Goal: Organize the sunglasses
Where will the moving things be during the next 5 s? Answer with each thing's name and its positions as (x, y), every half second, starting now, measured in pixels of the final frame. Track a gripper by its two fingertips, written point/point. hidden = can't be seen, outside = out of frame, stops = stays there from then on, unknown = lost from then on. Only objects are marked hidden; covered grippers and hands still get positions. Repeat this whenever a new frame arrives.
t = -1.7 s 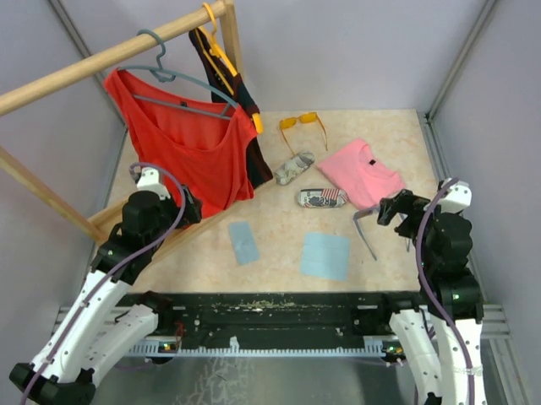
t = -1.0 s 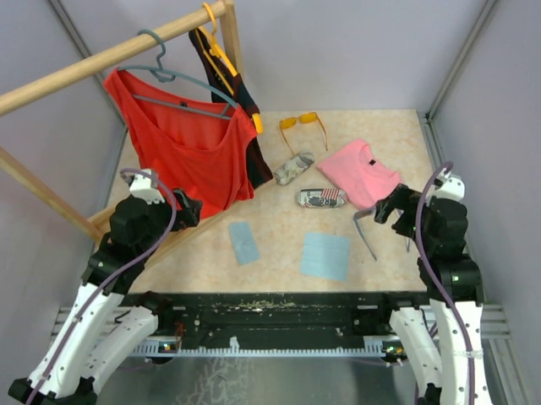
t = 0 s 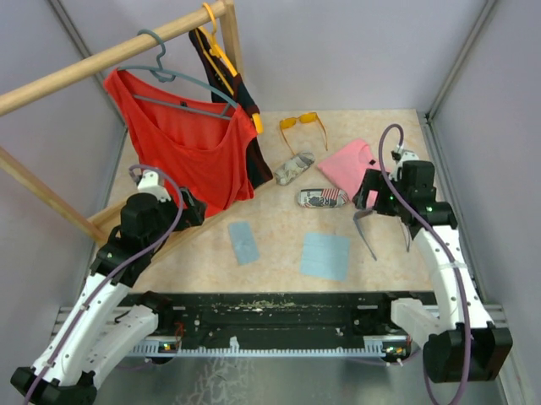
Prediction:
flag-print glasses case: (322, 198) (322, 198) (322, 198) (322, 198) (322, 198) (322, 199) (322, 199) (321, 198) (309, 200) (292, 208) (275, 213)
robot's left gripper: (176, 208)/(204, 204) (175, 208)/(204, 205) (177, 208)/(205, 207) (179, 209)/(207, 208) (180, 209)/(208, 209) (181, 210)/(208, 209) (181, 210)/(208, 209) (181, 210)/(209, 209) (183, 207)/(210, 208) (196, 204)/(219, 212) (227, 204)/(240, 223)
robot's right gripper: (354, 198)/(383, 204) (322, 187)/(348, 177) (308, 202)/(323, 182) (310, 207)/(319, 185) (314, 207)/(321, 189) (315, 207)/(322, 189) (316, 211)/(323, 193) (314, 207)/(321, 193) (310, 200)/(326, 191) (308, 199)/(321, 193) (263, 220)/(273, 208)

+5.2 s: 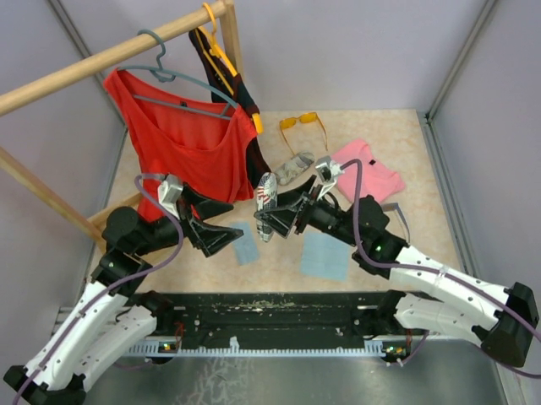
flag-print glasses case: (266, 207) (248, 208) (243, 218) (238, 220) stops
robot's left gripper: (234, 207)/(243, 231) (244, 208)/(245, 238) (243, 209)/(241, 243) (243, 210)/(239, 245) (242, 211)/(238, 245) (242, 214)/(239, 239) (241, 216)/(238, 241) stops
robot's right gripper: (256, 211)/(265, 199) (238, 216)/(243, 198) (234, 231)/(236, 208) (230, 234)/(232, 210) (227, 234)/(229, 210) (227, 232)/(229, 207) (233, 236)/(236, 199) (239, 241)/(243, 204) (235, 239)/(238, 210) (237, 238)/(240, 209) (237, 236)/(240, 210)

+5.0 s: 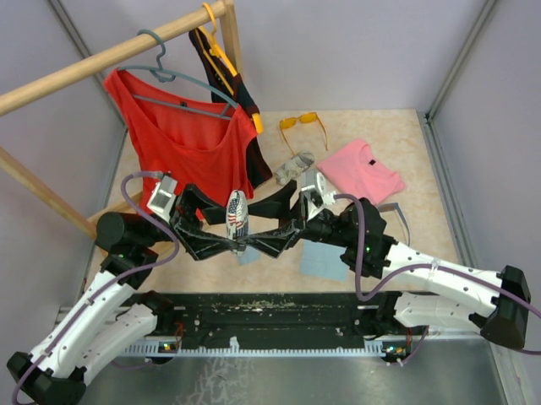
flag-print glasses case: (238, 222) (240, 203) (243, 180) (247, 185) (255, 206) (267, 204) (252, 198) (245, 193) (242, 190) (241, 190) (236, 186)
robot's left gripper: (243, 218)/(239, 242) (238, 202)/(241, 223) (227, 181)/(240, 195) (220, 182)/(236, 200) (215, 179)/(233, 196) (211, 178)/(230, 178) (217, 177)/(235, 178) (225, 182)/(238, 183) (228, 186)/(236, 187) (232, 185)/(232, 185) (226, 181)/(226, 181)
robot's right gripper: (237, 235)/(240, 210) (239, 216)/(247, 195) (245, 186)/(262, 178) (247, 190)/(264, 183) (260, 213)/(275, 198) (273, 212)/(286, 191) (258, 202)/(261, 187) (250, 199)/(250, 186) (249, 197)/(250, 184) (247, 199)/(247, 182) (255, 211)/(258, 184)

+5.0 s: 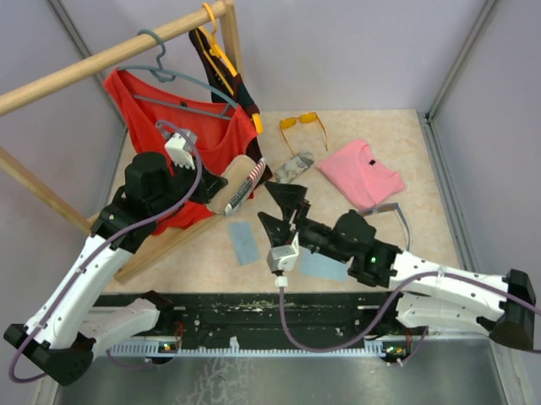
flag-print glasses case: (236, 186) (259, 194) (282, 203) (293, 209) (289, 208) (280, 215) stops
robot's left gripper: (226, 180)/(226, 180) (258, 189)/(258, 189) (271, 190)/(271, 190) (288, 194)/(288, 194) (285, 193)/(285, 193) (279, 201)/(279, 201) (280, 200)/(281, 205) (279, 193)/(282, 204) (256, 163)/(272, 174) (230, 204)/(253, 205) (216, 233)/(241, 230)
robot's right gripper: (258, 212)/(264, 184) (296, 217)/(326, 195) (330, 209)/(359, 209) (326, 220)/(353, 218) (326, 224)/(352, 221) (324, 228)/(349, 224) (323, 230)/(348, 226) (323, 229)/(349, 226) (318, 226)/(344, 228) (315, 221)/(340, 224) (324, 220)/(349, 224)

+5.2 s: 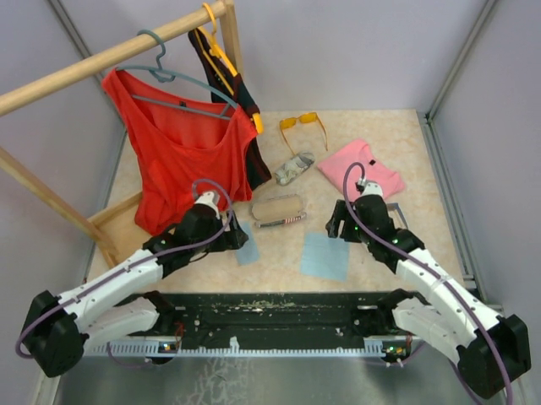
small folded blue cloth: (244, 243) (244, 243) (244, 243) (239, 244) (230, 246) (221, 248) stops
robot's left gripper: (225, 239)/(247, 237) (227, 249)/(243, 246) (232, 256)/(243, 254) (239, 256)/(239, 256) (219, 254)/(219, 254) (201, 258)/(209, 254) (207, 243)/(224, 240) (275, 239)/(289, 243) (298, 234)/(312, 239) (299, 230)/(310, 235) (293, 235)/(303, 239)
robot's right gripper: (328, 225)/(348, 227) (326, 228)/(345, 230) (326, 228)/(344, 230) (326, 228)/(344, 229) (326, 228)/(344, 229) (327, 226)/(347, 229) (334, 232)/(354, 238) (343, 236)/(360, 242) (346, 236)/(361, 242) (345, 240)/(358, 244) (345, 240)/(355, 242)

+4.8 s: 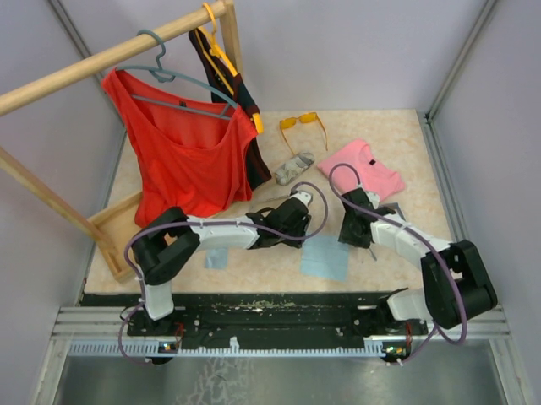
robot's left gripper: (294, 235)/(304, 239) (292, 235)/(302, 239) (293, 235)/(302, 239) (291, 234)/(300, 237) (288, 234)/(296, 238) (295, 225)/(305, 229) (296, 228)/(307, 233) (303, 228)/(312, 232) (304, 230)/(312, 234) (305, 233)/(311, 236) (307, 234)/(311, 237)
robot's right gripper: (345, 241)/(356, 244) (346, 239)/(353, 241) (348, 240)/(352, 241) (348, 239)/(352, 240) (349, 239)/(349, 239) (344, 240)/(344, 240) stops

